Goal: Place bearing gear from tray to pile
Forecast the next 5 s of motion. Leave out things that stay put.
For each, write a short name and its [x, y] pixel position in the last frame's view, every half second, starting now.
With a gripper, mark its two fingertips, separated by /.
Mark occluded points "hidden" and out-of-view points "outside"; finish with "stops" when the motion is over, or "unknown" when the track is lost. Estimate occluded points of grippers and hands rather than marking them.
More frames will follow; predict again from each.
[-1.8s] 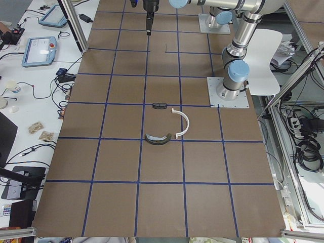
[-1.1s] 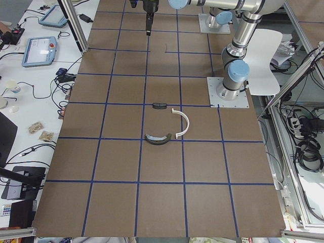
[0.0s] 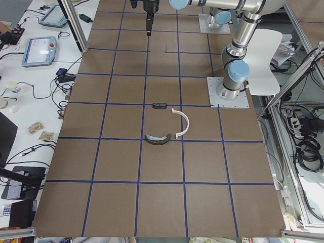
robot's right gripper: outside outside outside outside outside outside outside outside outside outside [143, 13]/[141, 12]

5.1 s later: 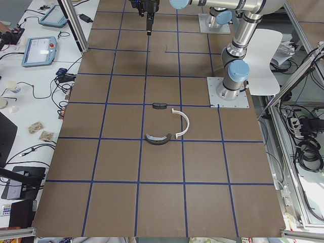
small black bearing gear: [142, 15] [147, 39] [149, 50] [149, 52] [149, 53] [149, 53] [149, 53] [149, 53] [148, 53] [146, 55] [144, 56]
robot's left gripper: [149, 35]/[151, 25] [149, 35]/[151, 25] [149, 35]/[151, 25] [149, 36]/[151, 26] [147, 38]/[149, 27] [147, 40]/[148, 31] [148, 47]/[149, 38] [149, 54]/[149, 46] [149, 56]/[149, 50] [149, 55]/[149, 52] [146, 54]/[147, 52]
robot's right gripper: [144, 18]/[142, 17] [148, 43]/[147, 41] [149, 50]/[147, 47] [143, 25]/[138, 18] outside outside outside outside outside outside outside

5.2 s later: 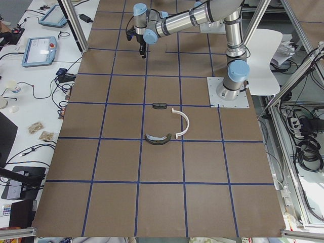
small black bearing gear: [143, 57] [147, 74] [153, 92] [159, 104] [164, 116] stops
small black bearing gear: hidden hidden hidden hidden [143, 31] [145, 39] [146, 47] stops
robot's left gripper: [144, 59]/[145, 57] [147, 74]/[148, 72] [154, 93]/[155, 91] [167, 111]/[167, 108] [163, 116]/[164, 113] [159, 121]/[160, 114] [145, 111]/[148, 103] [136, 86]/[139, 78] [139, 59]/[140, 52] [145, 47]/[146, 40] [147, 48]/[147, 42]
robot's right gripper: outside outside outside [142, 11]/[141, 11] [143, 35]/[143, 35] [149, 47]/[148, 46] [147, 47]/[145, 42] [138, 24]/[136, 17] outside outside outside

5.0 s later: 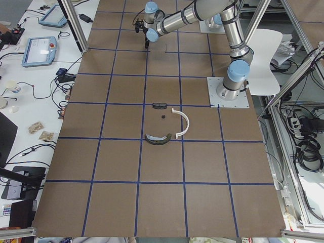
small black bearing gear: [146, 47] [146, 47] [144, 47] [139, 57] [144, 84] [154, 116] [158, 122] [160, 122] [161, 121] stops
robot's left gripper: [147, 47]/[147, 41] [146, 49]/[146, 44] [146, 48]/[146, 46] [139, 55]/[140, 53] [141, 88]/[142, 85] [158, 120]/[159, 116] [162, 121]/[162, 118] [162, 120]/[162, 117] [162, 121]/[163, 117] [158, 119]/[160, 111] [149, 92]/[152, 84]

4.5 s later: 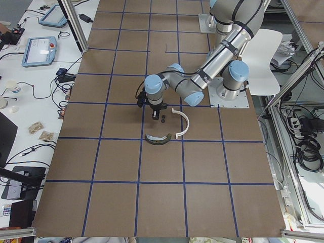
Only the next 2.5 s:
robot's left gripper: [157, 118]/[159, 110] [149, 88]/[151, 80] [148, 46]/[150, 38] [153, 39]/[154, 29] stops

